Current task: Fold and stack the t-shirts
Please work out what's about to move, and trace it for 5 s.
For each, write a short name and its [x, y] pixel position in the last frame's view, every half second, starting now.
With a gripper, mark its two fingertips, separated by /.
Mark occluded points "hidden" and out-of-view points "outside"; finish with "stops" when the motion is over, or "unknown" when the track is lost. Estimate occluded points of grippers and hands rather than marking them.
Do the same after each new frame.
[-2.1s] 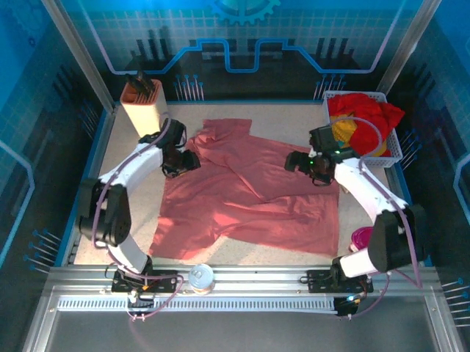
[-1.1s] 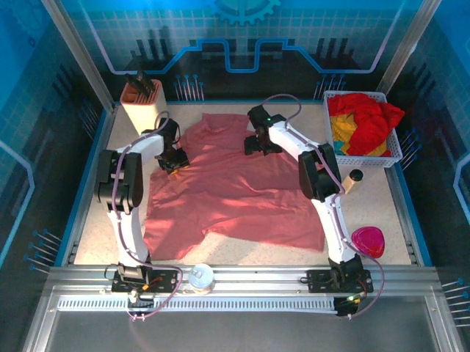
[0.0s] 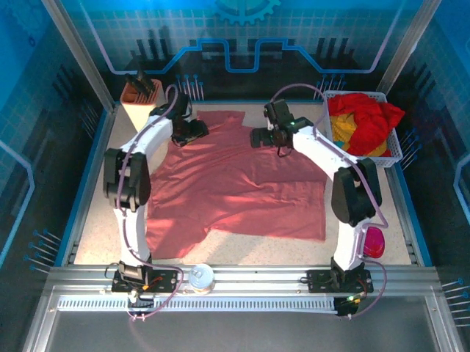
robot's left gripper: [191, 141]/[204, 135] [203, 137]/[214, 132] [198, 130]/[208, 122] [193, 128]/[204, 120] [174, 175]/[188, 166] [162, 223]/[175, 212] [159, 246]/[172, 234] [160, 253]/[174, 242] [163, 248]/[177, 237] [165, 248]/[180, 238] [164, 254]/[178, 247]
robot's right gripper: [256, 141]/[281, 138] [282, 199]/[307, 200] [288, 208]/[313, 210] [291, 188]/[316, 192] [297, 187]/[322, 195] [303, 202]/[327, 213] [304, 210]/[328, 221] [305, 220]/[324, 231] [311, 229]/[316, 232] [325, 209]/[325, 209] [327, 207]/[327, 207]

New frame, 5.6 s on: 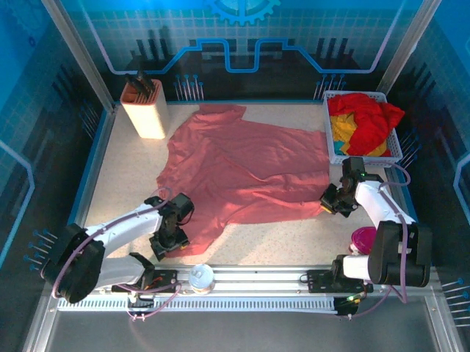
coral pink t-shirt: [234, 176] [236, 172] [238, 169] [245, 139] [245, 131] [236, 152] [235, 178] [239, 192] [239, 187] [235, 165] [220, 150]
robot's left gripper: [165, 257]/[180, 249] [173, 254]/[180, 249] [186, 206]/[187, 206] [175, 121]/[175, 121] [142, 92]/[143, 92] [97, 69]/[98, 69] [148, 53]/[148, 52] [173, 106]/[174, 106] [178, 111]/[179, 110] [148, 73]/[149, 73] [93, 77]/[94, 77]
robot's right gripper: [324, 207]/[325, 207] [324, 206]/[325, 206] [325, 190]/[325, 191] [337, 133]/[338, 133] [356, 105]/[356, 105] [374, 104]/[374, 104] [349, 103]/[350, 103] [319, 141]/[319, 142] [314, 141]/[314, 141] [334, 113]/[334, 113] [365, 107]/[366, 107]

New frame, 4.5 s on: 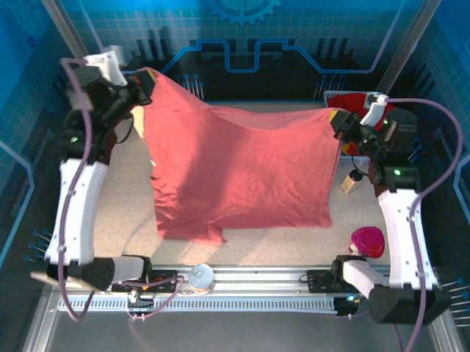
coral pink t-shirt: [235, 165] [220, 150] [223, 139] [227, 129] [230, 127] [230, 157] [230, 187] [239, 191] [241, 191] [242, 194] [243, 199]
robot's left gripper: [149, 74]/[150, 73] [93, 77]/[94, 77] [103, 73]/[103, 73] [147, 71]/[148, 71] [120, 60]/[120, 60] [74, 85]/[75, 85] [121, 68]/[122, 68] [165, 106]/[165, 106] [171, 115]/[172, 115] [170, 130]/[171, 130] [168, 156]/[169, 156]
robot's right gripper: [333, 113]/[333, 113] [365, 107]/[365, 107] [366, 116]/[366, 116] [340, 115]/[341, 115] [357, 109]/[358, 109] [376, 126]/[376, 126] [366, 124]/[367, 124] [326, 145]/[326, 145] [319, 142]/[319, 142] [320, 149]/[320, 149] [320, 162]/[320, 163]

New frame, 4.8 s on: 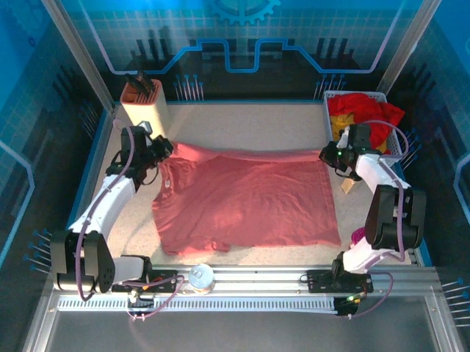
robot's left gripper: [169, 145]/[169, 144] [168, 172]/[169, 172] [169, 186]/[170, 186] [170, 196]/[171, 196] [164, 201]/[173, 194] [184, 201]/[195, 199] [195, 200]/[204, 202] [197, 197]/[198, 197] [195, 182]/[195, 182] [192, 174]/[197, 175] [200, 175]/[203, 176]
robot's right gripper: [321, 156]/[321, 156] [320, 169]/[321, 170] [323, 174]/[323, 174] [323, 176]/[323, 177] [317, 170]/[331, 179] [308, 171]/[329, 182] [307, 170]/[327, 182] [305, 169]/[325, 180] [305, 170]/[324, 181] stops

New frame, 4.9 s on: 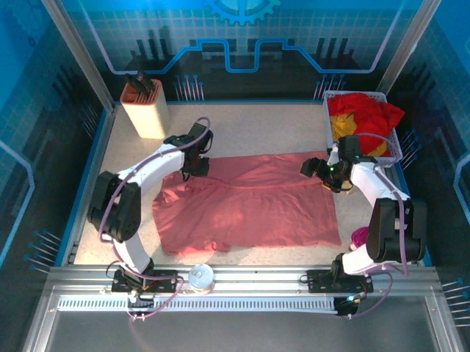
robot's left gripper: [195, 171]/[198, 171] [199, 189]/[205, 190] [198, 188]/[205, 190] [201, 187]/[203, 187] [200, 192]/[201, 193] [205, 207]/[206, 207] [208, 209]/[209, 209] [200, 202]/[204, 203] [195, 208]/[206, 211] [168, 207]/[178, 202] [161, 209]/[170, 204]

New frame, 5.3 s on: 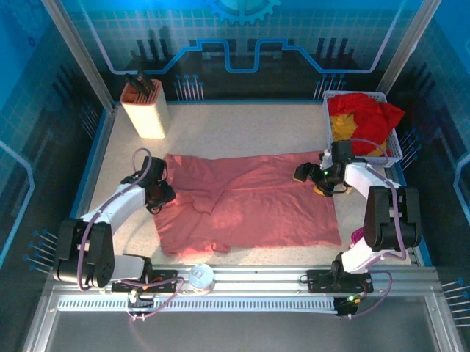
robot's left gripper: [162, 201]/[169, 197] [164, 200]/[169, 197] [164, 203]/[170, 200] [166, 201]/[167, 201] [164, 202]/[165, 202] [162, 210]/[163, 210] [153, 209]/[164, 205] [160, 162]/[166, 161] [163, 154]/[169, 153] [164, 156]/[168, 155] [162, 159]/[162, 159]
robot's right gripper: [296, 178]/[313, 189] [295, 179]/[313, 189] [295, 179]/[313, 189] [295, 178]/[313, 189] [296, 178]/[313, 189] [295, 178]/[313, 189] [296, 178]/[313, 189] [304, 158]/[324, 165] [300, 155]/[317, 158] [302, 158]/[318, 161] [304, 161]/[318, 163]

